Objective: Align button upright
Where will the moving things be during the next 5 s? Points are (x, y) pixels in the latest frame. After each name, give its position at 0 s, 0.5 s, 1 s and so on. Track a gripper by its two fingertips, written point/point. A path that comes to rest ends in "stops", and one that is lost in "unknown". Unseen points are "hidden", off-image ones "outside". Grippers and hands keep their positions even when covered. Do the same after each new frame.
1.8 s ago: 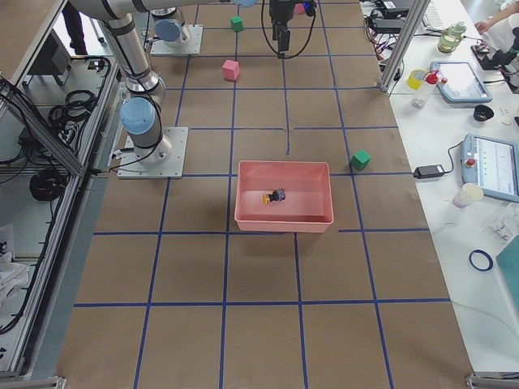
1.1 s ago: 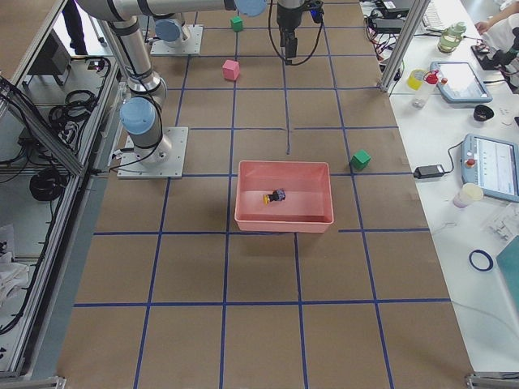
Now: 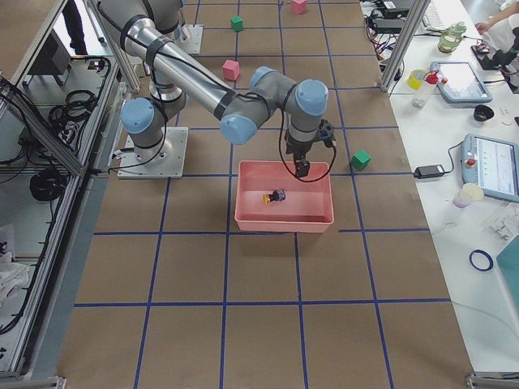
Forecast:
robot's right gripper: (289, 155)/(297, 177) (278, 172)/(290, 191) (275, 175)/(288, 194) (277, 179)/(289, 198) (279, 185)/(290, 204) (278, 187)/(288, 207) (275, 188)/(285, 208) (276, 191)/(286, 210) (277, 192)/(286, 212) stops

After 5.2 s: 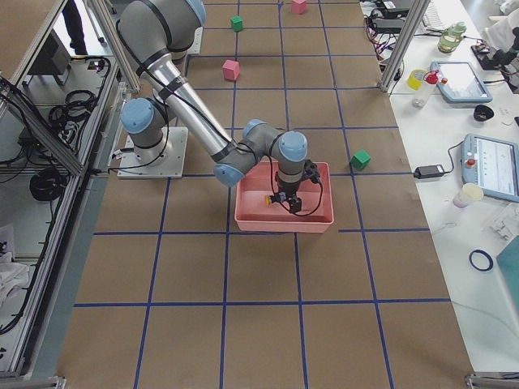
yellow-capped black push button: (276, 198) (276, 198) (276, 198) (276, 198) (276, 198) (276, 198) (276, 198) (275, 199) (277, 194) (289, 165) (301, 136)
robot's right gripper: (281, 193)/(292, 212) (282, 193)/(293, 212) (282, 192)/(292, 211) (279, 190)/(289, 209) (276, 189)/(286, 208) (275, 190)/(284, 208) (272, 189)/(282, 208) (274, 190)/(283, 207) (277, 194)/(281, 203) (287, 186)/(292, 195) (305, 141)/(311, 149)

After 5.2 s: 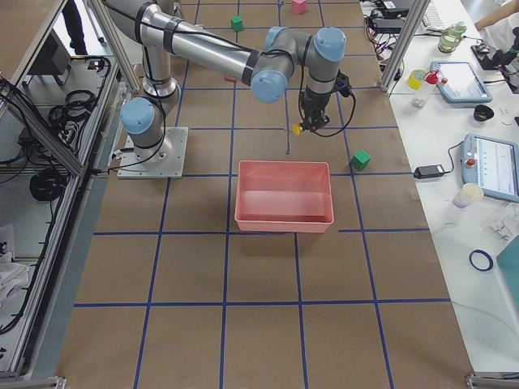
yellow-capped black push button: (305, 126) (299, 94) (293, 73) (288, 77) (284, 81) (281, 84) stops
robot's left gripper: outside outside outside outside outside outside outside outside outside/(268, 5) (275, 25)/(276, 35) (277, 48)/(278, 58)
robot's right gripper: (307, 123)/(313, 131) (305, 85)/(308, 92) (295, 70)/(296, 77) (289, 74)/(289, 80) (287, 79)/(287, 84) (285, 82)/(285, 88) (285, 77)/(286, 88) (294, 69)/(296, 84) (296, 63)/(298, 79) (285, 41)/(286, 57) (278, 40)/(280, 55)

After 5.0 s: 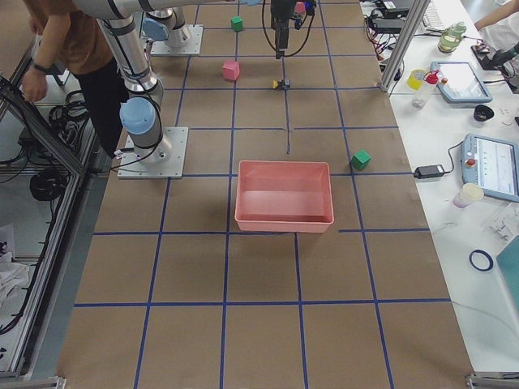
robot's left gripper: (277, 49)/(278, 59) (275, 65)/(274, 75) (276, 75)/(275, 85) (276, 80)/(275, 89) (276, 84)/(276, 87) (269, 81)/(271, 84) (269, 81)/(274, 83) (271, 81)/(277, 82) stops
robot's right gripper: (278, 40)/(280, 56) (279, 48)/(281, 64) (278, 50)/(280, 65) (278, 50)/(280, 66) (277, 52)/(279, 68) (279, 52)/(282, 68) (279, 53)/(281, 69) stops

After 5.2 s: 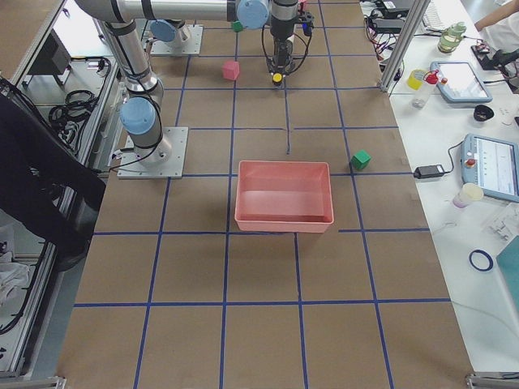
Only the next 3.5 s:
robot's left gripper: (273, 82)/(280, 83) (273, 82)/(280, 83) (272, 75)/(289, 78) (282, 62)/(301, 63) (292, 42)/(310, 41) (294, 23)/(309, 23) outside outside

